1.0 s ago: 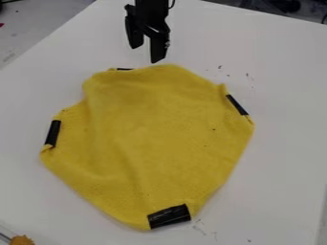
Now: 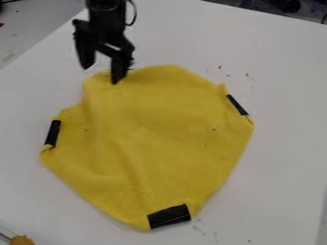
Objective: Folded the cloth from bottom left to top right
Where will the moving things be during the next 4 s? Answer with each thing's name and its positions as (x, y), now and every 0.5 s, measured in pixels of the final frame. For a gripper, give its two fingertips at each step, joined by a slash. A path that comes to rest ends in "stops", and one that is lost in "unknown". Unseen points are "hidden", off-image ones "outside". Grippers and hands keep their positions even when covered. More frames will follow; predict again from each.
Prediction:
yellow cloth with black tape: (149, 141) (149, 141) (149, 141) (149, 141) (148, 141) (139, 140) (153, 140) (167, 136) (171, 133)
black robot gripper: (86, 69)/(115, 83) (68, 92)/(98, 104) (51, 115)/(80, 125) (37, 135)/(63, 142) (43, 141)/(48, 142) (35, 128)/(41, 129) (89, 103)/(94, 105) (140, 106)/(145, 107) (153, 111)/(158, 113)

